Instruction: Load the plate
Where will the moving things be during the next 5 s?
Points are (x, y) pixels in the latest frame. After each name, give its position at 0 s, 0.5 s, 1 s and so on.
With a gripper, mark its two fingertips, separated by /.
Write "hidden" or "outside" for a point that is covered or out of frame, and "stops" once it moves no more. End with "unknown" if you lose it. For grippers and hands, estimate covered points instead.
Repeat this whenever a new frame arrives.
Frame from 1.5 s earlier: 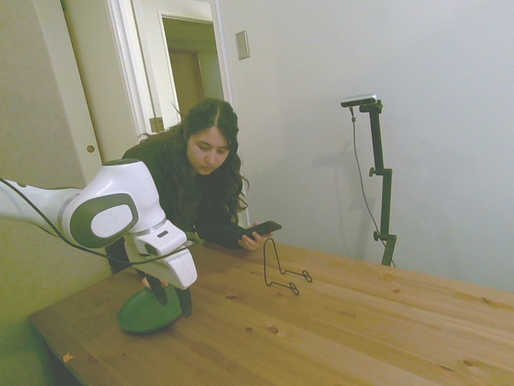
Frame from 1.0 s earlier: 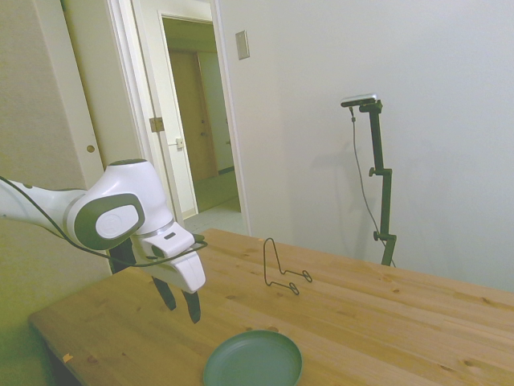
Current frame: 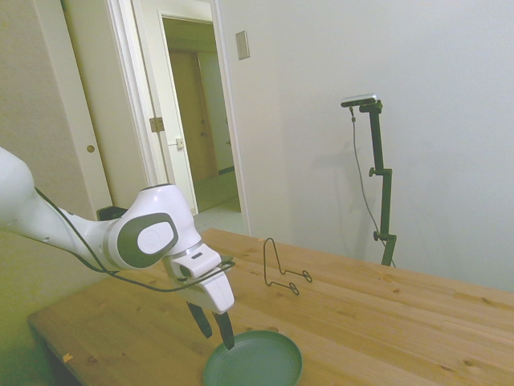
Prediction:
green plate: (252, 365) (252, 365) (252, 365) (252, 365) (252, 365) (246, 360) (248, 358) (248, 349) (241, 312) (243, 259) (259, 234)
gripper: (229, 343)/(209, 333) (225, 343)/(205, 334) (226, 347)/(206, 338) (231, 345)/(213, 337) (228, 345)/(217, 340) (225, 346)/(220, 344) (222, 342)/(222, 342) (220, 320)/(220, 320) (212, 279)/(212, 279) (213, 227)/(213, 227) (225, 200)/(225, 200)

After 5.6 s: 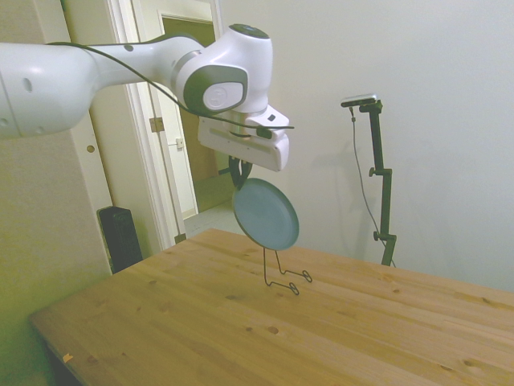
green plate: (266, 214) (280, 210) (281, 216) (281, 225) (280, 229) (280, 232) (278, 236) (275, 242) (274, 247) (277, 250) (275, 255)
gripper: (242, 186)/(242, 186) (255, 184)/(255, 184) (260, 194)/(260, 194) (259, 200)/(259, 200) (258, 208)/(258, 208) (261, 209)/(261, 209) (258, 216)/(258, 216) (254, 221)/(254, 221) (255, 223)/(255, 223) (259, 225)/(259, 225) (260, 226)/(260, 226)

